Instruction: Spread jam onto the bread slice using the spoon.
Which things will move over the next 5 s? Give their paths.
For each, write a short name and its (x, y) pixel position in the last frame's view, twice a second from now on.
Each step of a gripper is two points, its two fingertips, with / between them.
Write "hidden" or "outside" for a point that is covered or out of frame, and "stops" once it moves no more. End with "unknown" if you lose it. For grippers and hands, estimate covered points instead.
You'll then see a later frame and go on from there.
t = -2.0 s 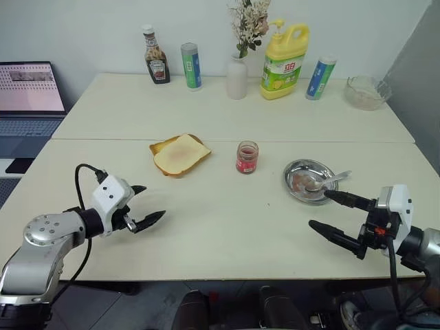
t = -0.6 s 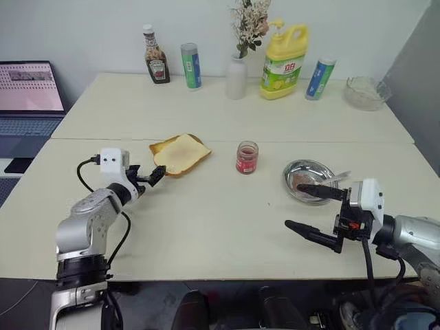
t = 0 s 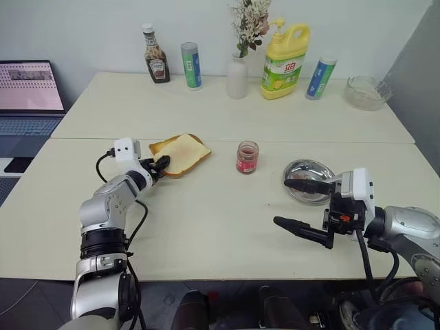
white bread slice: (181, 155) (186, 157) (213, 206) (232, 217) (227, 212) stops
metal spoon: (326, 181) (326, 181) (326, 181) (326, 181) (326, 181) (326, 181) (326, 181) (326, 181) (326, 181) (325, 180) (302, 140)
left gripper: (169, 157)/(164, 169) (168, 157)/(167, 163) (195, 193)/(192, 197) (215, 203)/(212, 206) (211, 199)/(207, 202) (197, 191)/(176, 173) (244, 210)/(239, 171) (252, 212)/(247, 173) (258, 213)/(253, 174) (261, 214)/(256, 175) (232, 199)/(221, 166)
right gripper: (274, 219)/(284, 182) (273, 221)/(283, 184) (283, 227)/(293, 190) (284, 238)/(292, 201) (286, 250)/(291, 210) (292, 260)/(297, 221) (346, 175)/(375, 170) (351, 167)/(369, 172) (346, 164)/(356, 171) (342, 162)/(344, 170) (320, 109)/(322, 120)

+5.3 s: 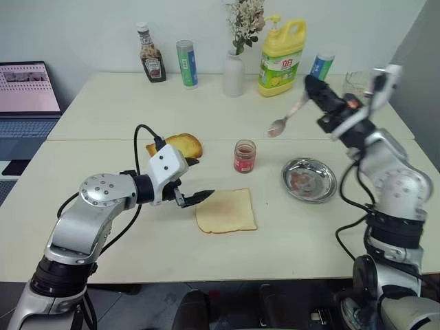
metal spoon: (287, 116) (259, 126) (252, 139) (249, 147) (252, 147) (252, 145) (252, 141) (254, 138) (260, 134) (261, 133) (240, 142)
left gripper: (214, 190)/(199, 161) (214, 181)/(196, 154) (217, 178)/(198, 152) (217, 178)/(198, 151) (217, 178)/(198, 151) (217, 179)/(198, 152) (214, 179)/(195, 153) (211, 177)/(192, 152) (211, 175)/(192, 150) (210, 179)/(192, 154) (197, 205)/(183, 176)
right gripper: (307, 77)/(309, 89) (257, 96)/(261, 104) (242, 115)/(247, 121) (239, 126)/(245, 130) (251, 127)/(256, 133) (258, 123)/(262, 131) (261, 117)/(265, 126) (266, 114)/(269, 123) (275, 111)/(278, 120) (279, 109)/(282, 119) (256, 110)/(259, 120)

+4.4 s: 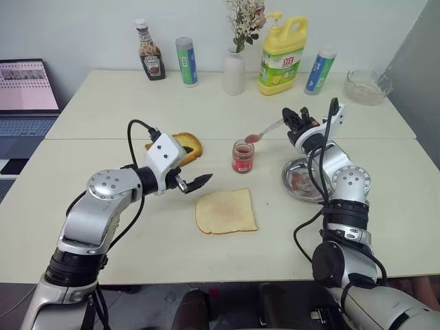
metal spoon: (265, 131) (244, 140) (226, 168) (216, 187) (217, 185) (228, 169) (224, 170) (212, 197) (223, 197) (228, 197) (227, 209)
left gripper: (213, 174)/(194, 149) (200, 200)/(185, 172) (191, 220)/(179, 189) (189, 228)/(179, 196) (190, 228)/(180, 196) (192, 225)/(182, 193) (189, 231)/(179, 199) (181, 243)/(174, 208) stops
right gripper: (283, 109)/(286, 118) (260, 110)/(264, 120) (234, 135)/(239, 143) (216, 155)/(221, 162) (218, 152)/(223, 159) (240, 135)/(243, 143) (235, 137)/(238, 145) (215, 165)/(220, 172) (231, 167)/(234, 174) (237, 168)/(240, 174) (231, 179)/(236, 186)

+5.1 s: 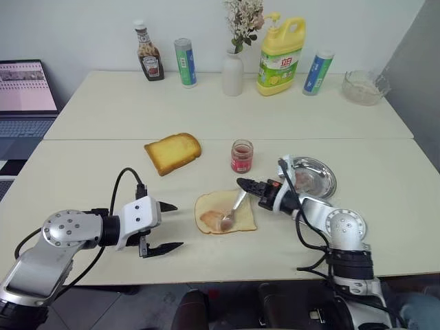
metal spoon: (233, 210) (232, 190) (234, 193) (235, 195) (229, 196) (233, 199) (241, 190) (266, 173) (309, 159) (324, 168) (327, 174)
left gripper: (184, 243)/(178, 208) (185, 240)/(179, 206) (186, 240)/(180, 206) (186, 240)/(181, 206) (188, 238)/(182, 203) (188, 237)/(183, 203) (188, 237)/(183, 203) (202, 234)/(196, 198) (224, 229)/(219, 191) (233, 228)/(229, 190) (240, 219)/(234, 182)
right gripper: (236, 180)/(241, 186) (239, 159)/(243, 166) (241, 164)/(245, 170) (242, 168)/(247, 175) (236, 167)/(242, 174) (240, 170)/(245, 176) (248, 159)/(253, 167) (280, 144)/(284, 152) (330, 132)/(333, 142) (344, 146)/(346, 155) (346, 152)/(348, 161)

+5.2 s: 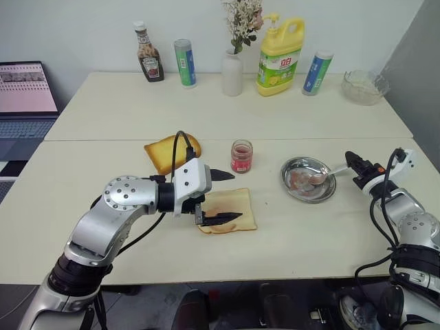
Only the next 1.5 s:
left gripper: (243, 214)/(235, 177) (243, 212)/(236, 176) (230, 208)/(220, 174) (209, 206)/(197, 174)
right gripper: (346, 153)/(349, 162) (338, 158)/(357, 165) (340, 145)/(367, 143) (336, 142)/(366, 133)

